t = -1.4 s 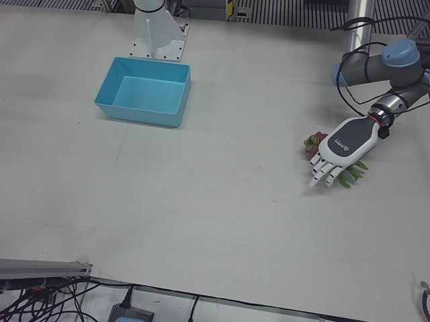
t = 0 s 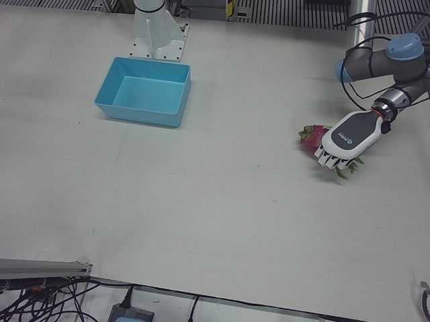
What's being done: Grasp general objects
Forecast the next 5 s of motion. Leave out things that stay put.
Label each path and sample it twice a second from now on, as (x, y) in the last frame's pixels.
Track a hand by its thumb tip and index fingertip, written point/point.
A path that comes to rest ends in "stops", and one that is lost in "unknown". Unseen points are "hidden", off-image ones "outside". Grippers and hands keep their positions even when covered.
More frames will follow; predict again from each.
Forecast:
pink dragon fruit: (324, 144) (324, 142) (324, 141) (325, 139) (325, 139) (325, 139) (325, 139) (325, 139) (326, 138) (329, 135) (332, 133)
white five-fingered robot hand: (331, 137)/(316, 156) (333, 134)/(312, 148) (336, 131)/(307, 140) (338, 127)/(302, 132) (337, 128)/(300, 132) (335, 129)/(299, 133) (335, 128)/(302, 135) (335, 128)/(307, 138) (336, 127)/(311, 139) (336, 125)/(314, 136) (337, 124)/(318, 134)

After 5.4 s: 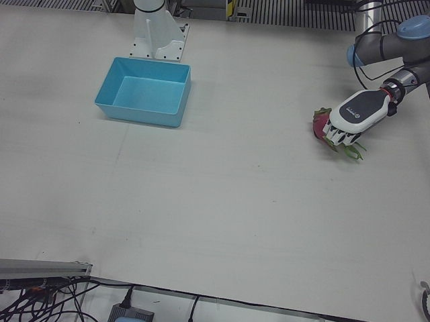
white five-fingered robot hand: (339, 123)/(325, 131) (351, 105)/(347, 111) (364, 86)/(370, 91) (375, 75)/(386, 80) (383, 80)/(386, 88) (398, 80)/(407, 93) (413, 79)/(429, 96) outside outside (378, 107)/(416, 136) (369, 104)/(375, 125)

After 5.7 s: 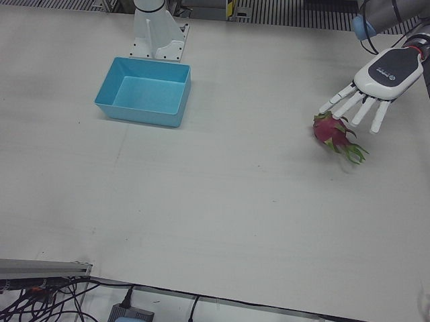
pink dragon fruit: (335, 134) (335, 134) (335, 134) (335, 134) (335, 134) (335, 134) (335, 133) (336, 129) (336, 126) (336, 120) (335, 115)
white five-fingered robot hand: (357, 100)/(320, 111) (352, 109)/(315, 119) (347, 118)/(309, 126) (343, 125)/(304, 132) (340, 125)/(302, 133) (338, 125)/(300, 135) (336, 124)/(301, 135) (336, 120)/(309, 132) (338, 116)/(314, 129) (341, 110)/(315, 125) (344, 104)/(316, 122)

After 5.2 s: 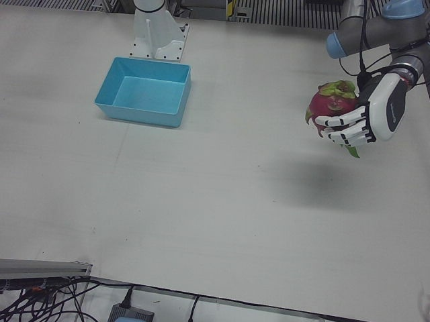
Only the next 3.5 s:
pink dragon fruit: (335, 113) (278, 92) (221, 71) (186, 54) (158, 39) (137, 41) (127, 41) (125, 40)
white five-fingered robot hand: (345, 101)/(316, 120) (290, 79)/(259, 97) (235, 57)/(203, 73) (200, 40)/(167, 53) (172, 25)/(138, 34) (152, 28)/(119, 37) (144, 27)/(109, 36) (146, 23)/(107, 34)

